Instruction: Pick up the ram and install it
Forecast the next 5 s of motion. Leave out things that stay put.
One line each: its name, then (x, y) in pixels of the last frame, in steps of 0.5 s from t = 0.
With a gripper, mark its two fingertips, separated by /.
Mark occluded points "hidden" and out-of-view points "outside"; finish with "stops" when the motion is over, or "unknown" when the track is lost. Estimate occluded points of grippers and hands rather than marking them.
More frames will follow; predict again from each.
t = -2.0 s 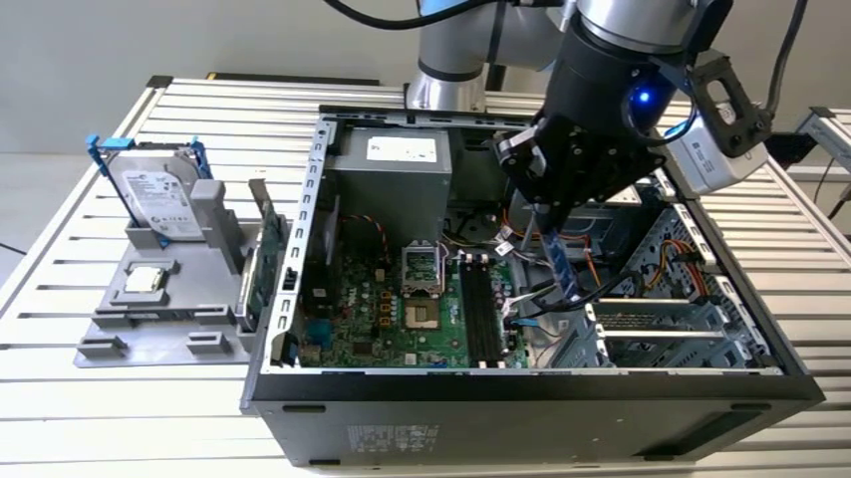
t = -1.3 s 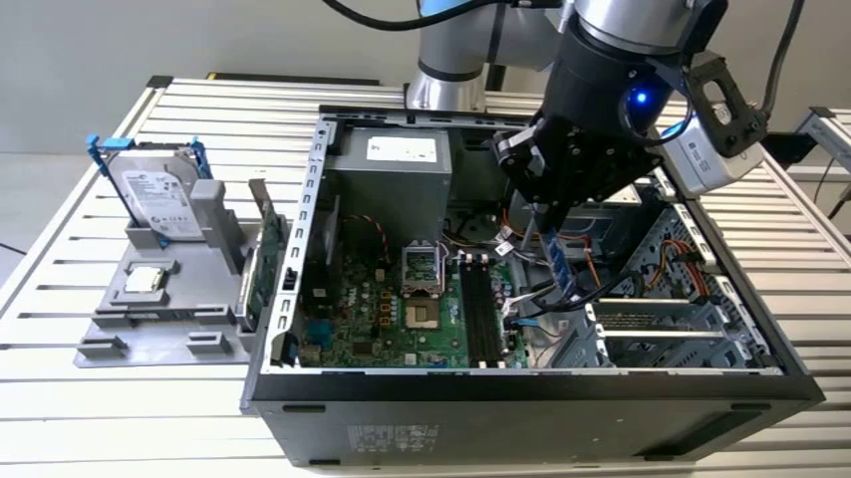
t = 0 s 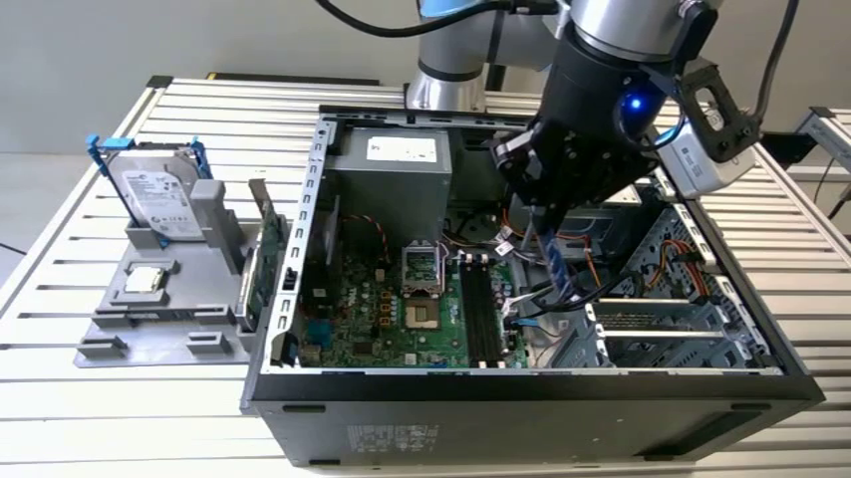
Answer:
blue RAM stick: (548, 244) (547, 246) (546, 248) (546, 251) (545, 253) (544, 254) (544, 255) (543, 257) (540, 260) (537, 262) (533, 265)
gripper: (544, 226)/(544, 226) (543, 228)/(543, 228) (543, 230)/(543, 230) (541, 233)/(541, 233) (540, 235)/(540, 235) (540, 237)/(540, 237) (540, 238)/(540, 238) (539, 240)/(539, 240) (537, 244)/(537, 244) (534, 246)/(534, 246) (531, 249)/(531, 249)

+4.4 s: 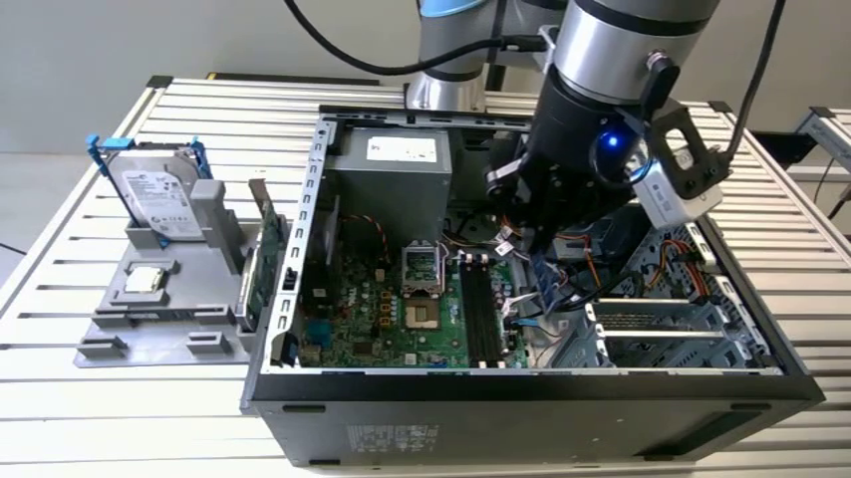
blue RAM stick: (537, 262) (534, 264) (531, 267) (528, 269) (525, 272) (523, 274) (521, 275) (520, 277) stops
gripper: (535, 246)/(535, 246) (532, 249)/(532, 249) (528, 252)/(528, 252) (525, 255)/(525, 255) (523, 259)/(523, 259) (521, 261)/(521, 261) (519, 264)/(519, 264) (517, 266)/(517, 266) stops

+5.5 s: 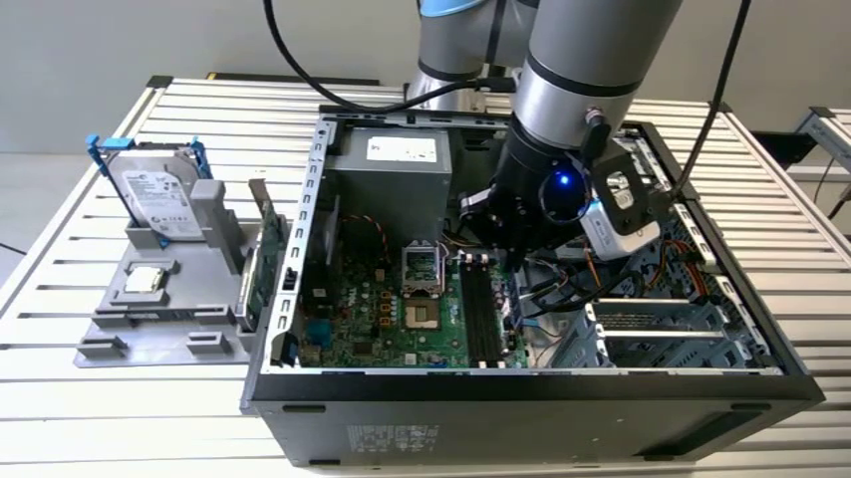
blue RAM stick: (512, 278) (510, 280) (508, 283) (506, 288) (504, 291) (503, 295) (501, 299) (500, 302) (499, 305) stops
gripper: (510, 265)/(510, 265) (508, 267)/(508, 267) (506, 271)/(506, 271) (504, 274)/(504, 274) (503, 279)/(503, 279) (501, 282)/(501, 282) (500, 286)/(500, 286) (498, 289)/(498, 289) stops

